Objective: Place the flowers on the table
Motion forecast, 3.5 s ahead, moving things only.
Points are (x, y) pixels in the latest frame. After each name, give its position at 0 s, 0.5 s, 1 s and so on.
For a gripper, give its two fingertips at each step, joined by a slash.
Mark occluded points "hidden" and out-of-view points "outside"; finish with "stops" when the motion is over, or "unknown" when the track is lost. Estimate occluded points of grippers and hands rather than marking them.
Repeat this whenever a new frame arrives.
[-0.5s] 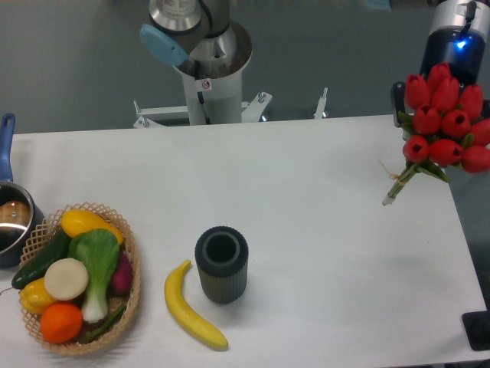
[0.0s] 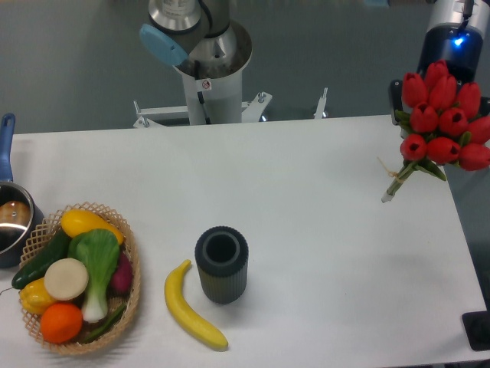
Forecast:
bouquet of red tulips: (438, 133) (406, 166) (374, 200) (342, 233) (343, 254) (344, 263) stops
gripper: (440, 162)/(407, 155) (435, 152)/(407, 150) (381, 196)/(356, 192) (354, 241)/(333, 234) (362, 250)/(340, 242) (383, 252)/(340, 238) (440, 211)/(388, 200) (455, 152)/(406, 134)

